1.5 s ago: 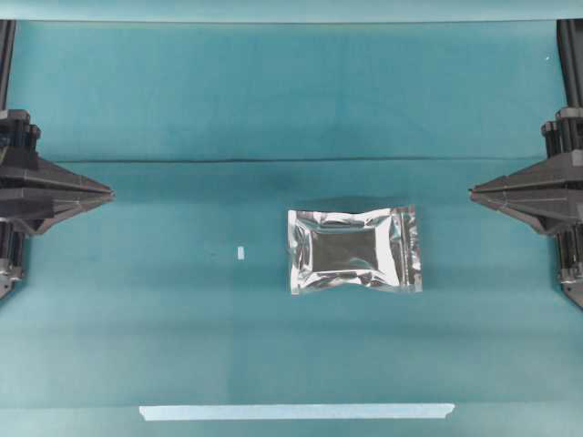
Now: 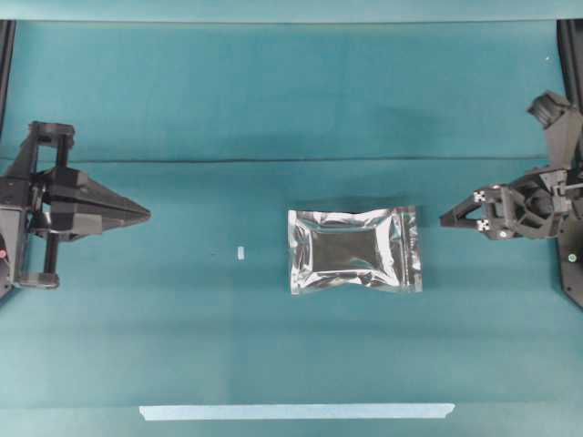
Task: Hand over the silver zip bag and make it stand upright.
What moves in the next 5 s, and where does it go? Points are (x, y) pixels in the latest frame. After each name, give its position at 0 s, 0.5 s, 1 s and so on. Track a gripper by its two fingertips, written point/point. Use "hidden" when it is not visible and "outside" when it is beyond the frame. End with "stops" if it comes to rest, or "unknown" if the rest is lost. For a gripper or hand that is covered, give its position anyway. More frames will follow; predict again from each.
silver zip bag: (354, 250) (354, 250) (354, 250) (353, 250) (351, 250) (349, 250) (351, 246) (354, 243) (338, 242) (317, 241) (307, 234)
robot's left gripper: (152, 214)/(152, 214) (164, 220)/(164, 220) (165, 220)/(165, 220) (165, 220)/(165, 220) (165, 220)/(165, 220) (164, 220)/(164, 220) (164, 216)/(164, 216) (166, 178)/(164, 243) (176, 185)/(176, 248) (180, 185)/(180, 248) (180, 185)/(181, 248)
robot's right gripper: (445, 218)/(447, 218) (434, 232)/(462, 235) (397, 239)/(432, 245) (381, 238)/(415, 243) (391, 246)/(408, 248) (394, 246)/(397, 246) (376, 249)/(379, 248) (364, 236)/(367, 234) (357, 229)/(359, 225) (328, 224)/(328, 220) (310, 211)/(309, 207)

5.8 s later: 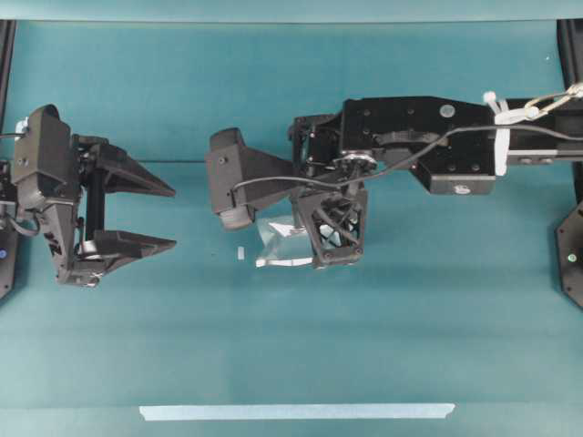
robot's left gripper: (180, 185)/(181, 247) (181, 185)/(181, 247) (201, 195)/(201, 258) (238, 205)/(243, 262) (267, 199)/(274, 255) (293, 208)/(300, 262) (311, 218)/(316, 251) (311, 226)/(313, 245) (308, 228)/(311, 246) stops
robot's right gripper: (305, 216)/(304, 212) (304, 216)/(304, 211) (304, 216)/(303, 211) (303, 217)/(303, 213) (303, 222)/(302, 217) (303, 222)/(302, 217) (303, 224)/(302, 220) (302, 224)/(301, 219) (300, 229)/(299, 222) (303, 264)/(295, 203) (317, 249)/(319, 185)

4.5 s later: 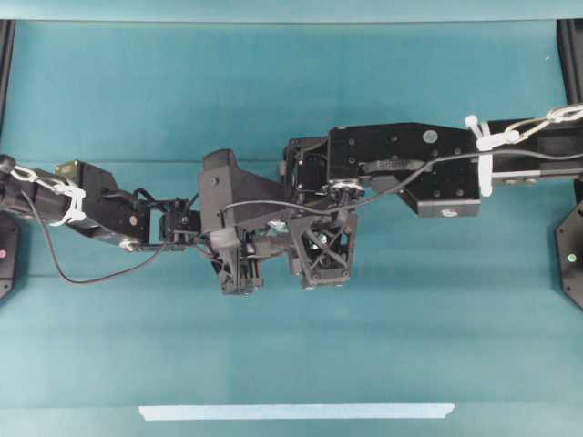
robot's right gripper: (303, 264)/(295, 203) (315, 250)/(316, 186) (344, 247)/(350, 183) (362, 247)/(367, 182) (389, 243)/(393, 178) stops

